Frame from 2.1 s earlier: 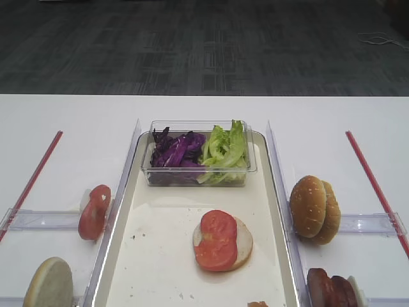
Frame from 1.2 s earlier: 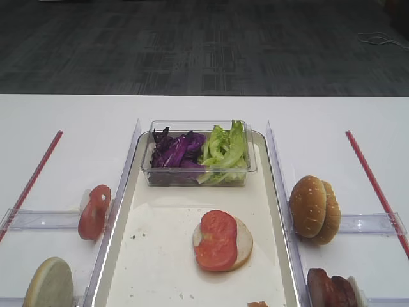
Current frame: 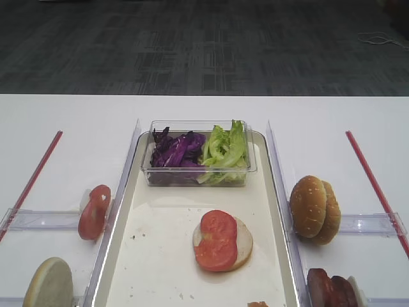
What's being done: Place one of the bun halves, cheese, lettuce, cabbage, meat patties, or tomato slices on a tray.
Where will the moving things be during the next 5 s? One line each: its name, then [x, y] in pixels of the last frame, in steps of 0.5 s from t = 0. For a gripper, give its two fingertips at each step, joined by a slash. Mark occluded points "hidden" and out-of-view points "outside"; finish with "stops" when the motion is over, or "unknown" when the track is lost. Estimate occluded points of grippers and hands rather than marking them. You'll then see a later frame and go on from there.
robot's right gripper: outside outside [394, 203]/outside [348, 245]/[394, 250] [313, 251]/[357, 255] [305, 251]/[347, 253] [307, 283]/[347, 285] [293, 278]/[331, 283] [292, 287]/[331, 290] [284, 285]/[322, 290] [285, 290]/[322, 294]

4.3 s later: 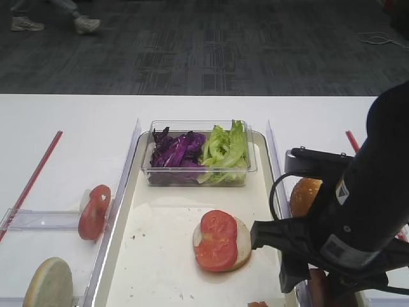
round pink meat slice: [320, 292] [320, 292] [320, 292] [320, 292] [319, 292] [319, 291] [318, 280] [303, 250] [271, 232] [228, 235] [202, 218]
robot's right gripper: [285, 286]/[323, 291] [283, 283]/[321, 288] [289, 296]/[320, 299] [299, 295]/[317, 296] [308, 297]/[317, 297] [311, 293]/[320, 293] [322, 291]/[331, 291] [303, 252]/[312, 253] [267, 229]/[275, 230] [225, 237]/[233, 239] [201, 204]/[207, 208]

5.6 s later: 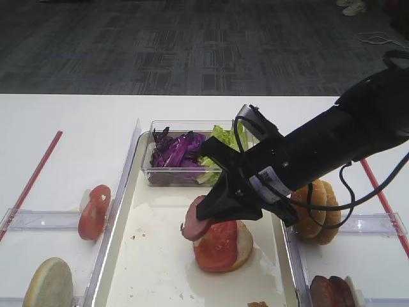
round pink meat slice: [199, 218] [200, 221] [210, 214] [213, 223] [213, 230] [215, 233] [214, 230] [217, 232] [219, 233] stops
robot's right gripper: [200, 213]/[205, 217] [200, 216]/[205, 220] [212, 209]/[216, 213] [213, 215]/[218, 219] [214, 225]/[218, 229] [215, 227]/[221, 232] [212, 218]/[222, 225] [218, 224]/[229, 230] [216, 213]/[230, 221] [230, 211]/[246, 217] [246, 184]/[263, 188]

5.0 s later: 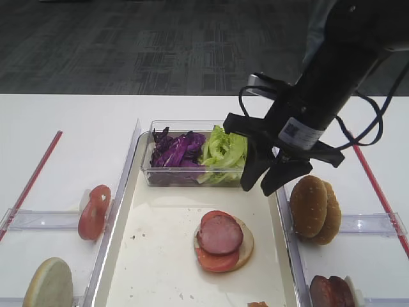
robot's right gripper: [246, 184]/[263, 188] [282, 141]/[301, 143] [300, 136]/[319, 135] [374, 101]/[394, 100] outside outside outside outside stops

